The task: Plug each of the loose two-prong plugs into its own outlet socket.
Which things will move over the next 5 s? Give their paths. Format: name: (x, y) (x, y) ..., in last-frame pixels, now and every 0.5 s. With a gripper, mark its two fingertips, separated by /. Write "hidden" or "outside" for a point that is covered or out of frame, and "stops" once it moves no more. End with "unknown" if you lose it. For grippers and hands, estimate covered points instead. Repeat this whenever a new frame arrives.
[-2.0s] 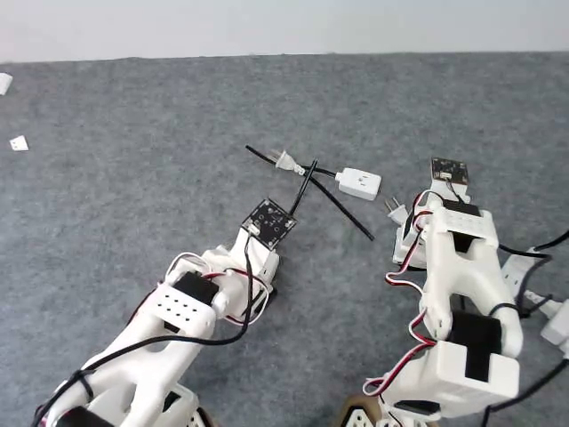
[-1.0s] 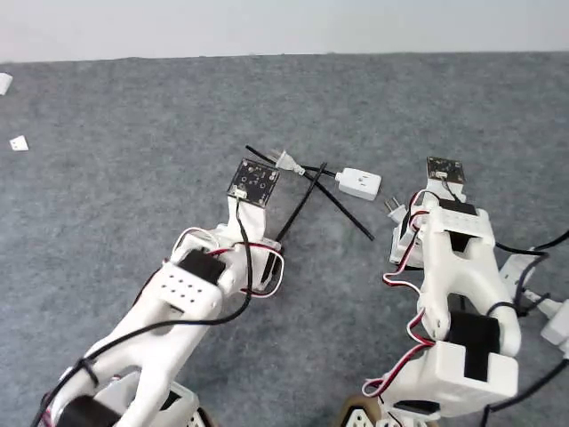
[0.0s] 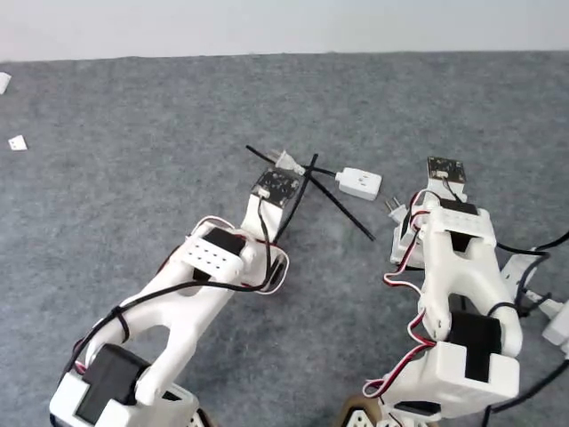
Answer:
white outlet socket with black cord: (276, 239) (283, 238) (290, 238) (235, 229) (203, 224) (203, 224) (202, 222) (207, 221) (232, 244) (192, 202) (191, 206)
left gripper: (246, 262)/(272, 275) (248, 260)/(271, 275) (250, 258)/(270, 275) (194, 258)/(222, 267) (148, 259)/(182, 263) (147, 257)/(187, 263) (173, 242)/(209, 257) (178, 240)/(199, 256) (188, 240)/(196, 263) (154, 200)/(182, 224) (156, 193)/(206, 209)

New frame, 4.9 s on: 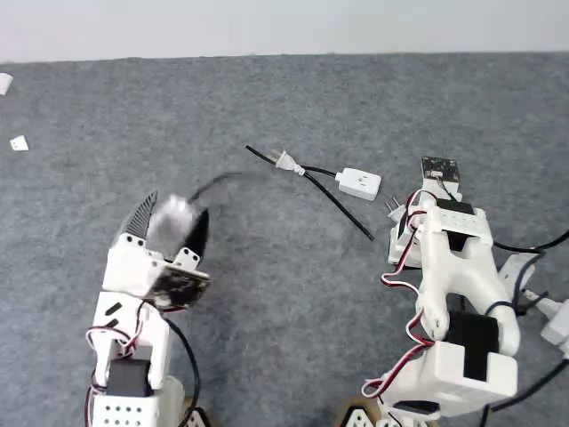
white outlet socket with black cord: (190, 203) (195, 217) (201, 232) (204, 240) (204, 240) (204, 240) (206, 238) (212, 233) (215, 231) (214, 237) (213, 241)
left gripper: (156, 190)/(207, 208) (153, 203)/(200, 214) (150, 216)/(193, 220) (150, 231)/(190, 224) (156, 245)/(193, 225) (161, 245)/(195, 223) (166, 238)/(197, 216) (173, 227)/(200, 204) (179, 222)/(205, 200) (180, 222)/(213, 201) (178, 232)/(213, 211)

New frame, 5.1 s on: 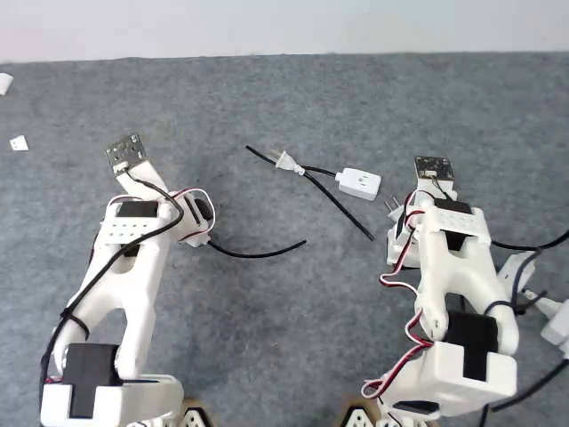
white outlet socket with black cord: (212, 241) (207, 246) (213, 243) (218, 240) (220, 239) (220, 239) (219, 239) (218, 246) (217, 258) (215, 270) (226, 265)
left gripper: (178, 236)/(212, 214) (180, 230)/(210, 215) (188, 224)/(221, 209) (196, 218)/(231, 203) (198, 217)/(233, 201) (195, 217)/(228, 201) (193, 218)/(223, 201) (197, 223)/(226, 213) (205, 233)/(235, 233) (213, 242)/(244, 253) (217, 238)/(247, 244)

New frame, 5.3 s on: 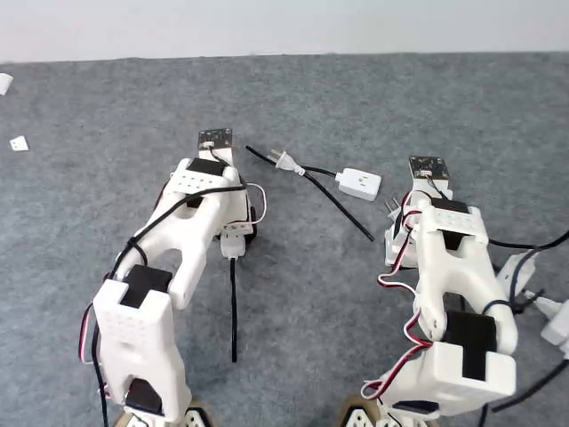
white outlet socket with black cord: (233, 262) (222, 261) (210, 261) (208, 261) (208, 261) (207, 261) (204, 262) (204, 262) (218, 266) (231, 270) (245, 274)
left gripper: (219, 236)/(249, 238) (215, 226)/(245, 229) (203, 231)/(249, 230) (177, 271)/(209, 274) (188, 295)/(216, 302) (192, 301)/(216, 308) (184, 299)/(204, 303) (204, 304)/(229, 314) (217, 287)/(242, 296) (229, 270)/(256, 278) (242, 254)/(270, 261)

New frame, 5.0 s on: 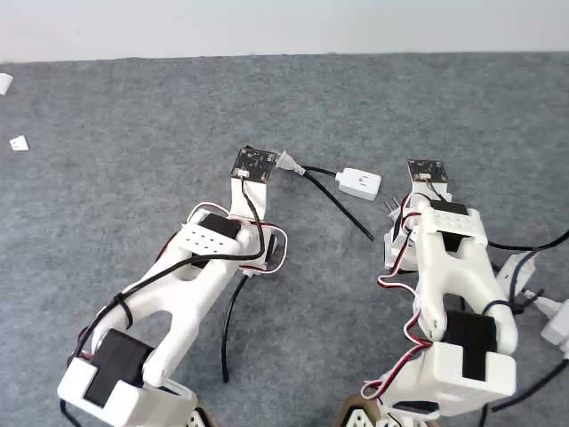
white two-prong plug with black cord: (315, 183) (315, 183) (315, 183) (315, 183) (315, 183) (315, 183) (315, 183) (315, 183) (322, 184) (349, 206) (368, 272)
left gripper: (242, 254)/(270, 261) (218, 256)/(248, 262) (194, 258)/(226, 262) (126, 278)/(160, 273) (125, 273)/(170, 267) (126, 272)/(175, 266) stops
right gripper: (399, 265)/(419, 266) (399, 265)/(419, 266) (399, 265)/(419, 266) (393, 245)/(413, 245) (365, 221)/(390, 215) (361, 219)/(387, 212) (360, 228)/(387, 220) (359, 234)/(381, 225) (362, 233)/(375, 226) (375, 222)/(384, 218) (369, 220)/(392, 212)

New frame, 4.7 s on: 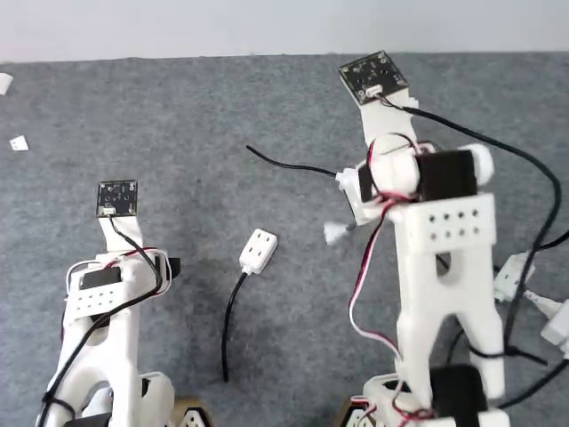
white two-prong plug with black cord: (365, 220) (370, 307) (368, 306) (365, 306) (364, 292) (357, 276) (356, 283) stops
right gripper: (382, 216)/(392, 213) (360, 222)/(391, 211) (355, 258)/(379, 248) (349, 294)/(366, 286) (350, 287)/(358, 278) (344, 278)/(345, 267) (335, 246)/(338, 222) (334, 223)/(359, 216) (328, 266)/(354, 268) (328, 273)/(352, 285) (333, 277)/(357, 284)

